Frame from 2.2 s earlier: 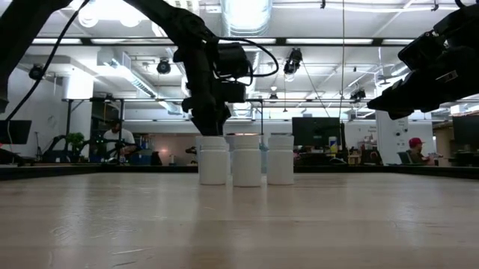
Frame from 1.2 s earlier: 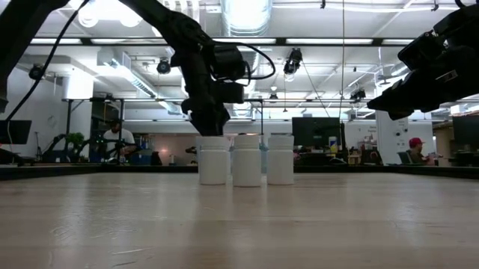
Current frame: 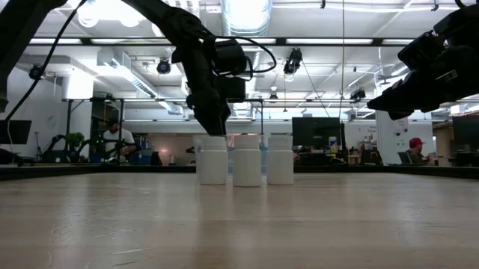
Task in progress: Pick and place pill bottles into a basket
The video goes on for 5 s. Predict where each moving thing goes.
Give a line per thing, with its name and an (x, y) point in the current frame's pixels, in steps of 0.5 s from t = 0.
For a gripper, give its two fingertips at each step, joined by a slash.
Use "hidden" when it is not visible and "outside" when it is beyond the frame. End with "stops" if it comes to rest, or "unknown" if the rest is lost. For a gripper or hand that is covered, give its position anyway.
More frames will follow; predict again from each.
robot's left gripper: (227, 146)/(224, 146) (229, 118)/(227, 117) (232, 87)/(226, 81) (229, 101)/(220, 94) (230, 102)/(221, 96) (243, 116)/(233, 114) (253, 120)/(242, 119) (253, 120)/(242, 119) (258, 106)/(247, 104) (258, 107)/(241, 105) (260, 133)/(241, 135)

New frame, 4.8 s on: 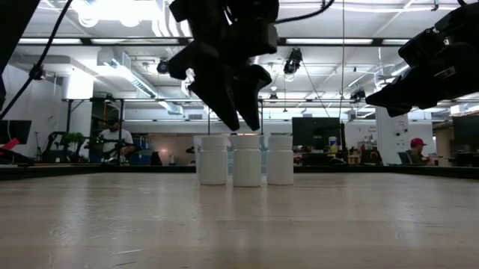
white pill bottle: (246, 161) (246, 161) (246, 161) (246, 161) (246, 161) (247, 161) (248, 161) (250, 155) (252, 128) (254, 100) (253, 105)
robot's left gripper: (257, 128)/(239, 129) (260, 134)/(242, 139) (260, 135)/(242, 140) (261, 136)/(242, 141) (261, 136)/(243, 141) (262, 141)/(244, 146) (259, 146)/(240, 151) (259, 145)/(248, 148) (264, 90)/(254, 88) (266, 64)/(262, 62) (255, 104)/(253, 103)

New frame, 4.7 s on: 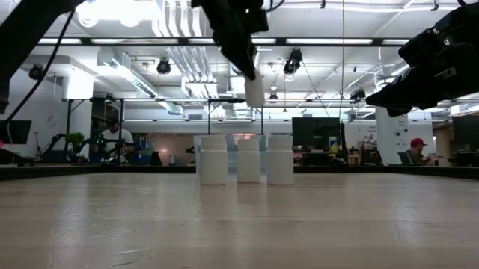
white pill bottle: (254, 89) (252, 116) (250, 143) hidden hidden hidden hidden hidden hidden hidden hidden
robot's left gripper: (257, 81)/(255, 79) (256, 122)/(253, 121) (253, 138)/(250, 139) (249, 149)/(246, 150) (246, 153)/(244, 154) (247, 149)/(244, 151) (248, 116)/(245, 116) (249, 91)/(241, 88) (226, 115)/(217, 111) (228, 123)/(218, 119) (222, 133)/(211, 130)

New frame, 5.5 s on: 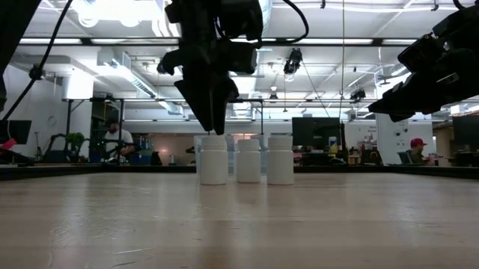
white pill bottle: (213, 161) (213, 161) (213, 161) (212, 153) (221, 132) (238, 105) (239, 116) (239, 143) (241, 144) (243, 146) (244, 150)
robot's left gripper: (222, 134)/(212, 131) (224, 146)/(214, 145) (223, 149)/(213, 149) (217, 147)/(211, 146) (233, 103)/(227, 100) (240, 96)/(237, 95) (243, 108)/(240, 107) (242, 133)/(238, 132) (245, 136)/(242, 136) stops

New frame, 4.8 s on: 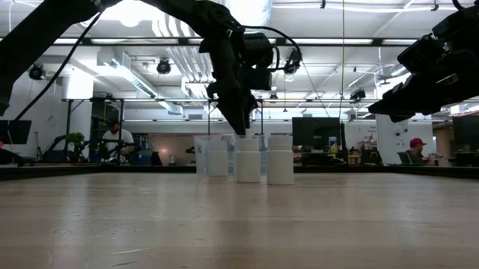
white pill bottle: (245, 147) (243, 155) stops
robot's left gripper: (248, 138)/(245, 138) (246, 147)/(243, 146) (247, 154)/(242, 153) (247, 150)/(240, 149) (253, 100)/(246, 96) (234, 33)/(228, 25) (176, 44)/(172, 42) (152, 64)/(152, 64) (146, 65)/(146, 65) (137, 86)/(137, 86) (134, 98)/(134, 98)

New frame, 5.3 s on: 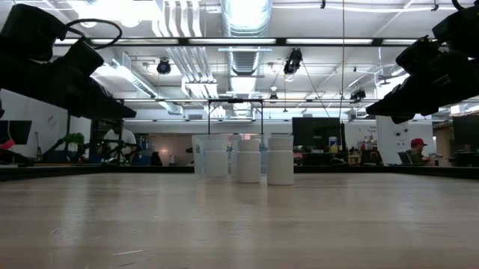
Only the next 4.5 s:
robot's left gripper: (134, 113)/(134, 113) (133, 123)/(133, 123) (135, 122)/(135, 122) (137, 117)/(137, 117) (137, 116)/(137, 116) (137, 116)/(137, 116) (137, 117)/(137, 117) (136, 118)/(136, 118) (135, 121)/(135, 121) (135, 133)/(135, 133)
robot's right gripper: (367, 112)/(367, 112) (367, 112)/(367, 112) (364, 103)/(364, 103) (361, 115)/(361, 115) (360, 108)/(359, 108) (347, 57)/(344, 65) (309, 53)/(307, 66) (276, 65)/(276, 80) (257, 93)/(257, 107) (254, 109)/(254, 121)

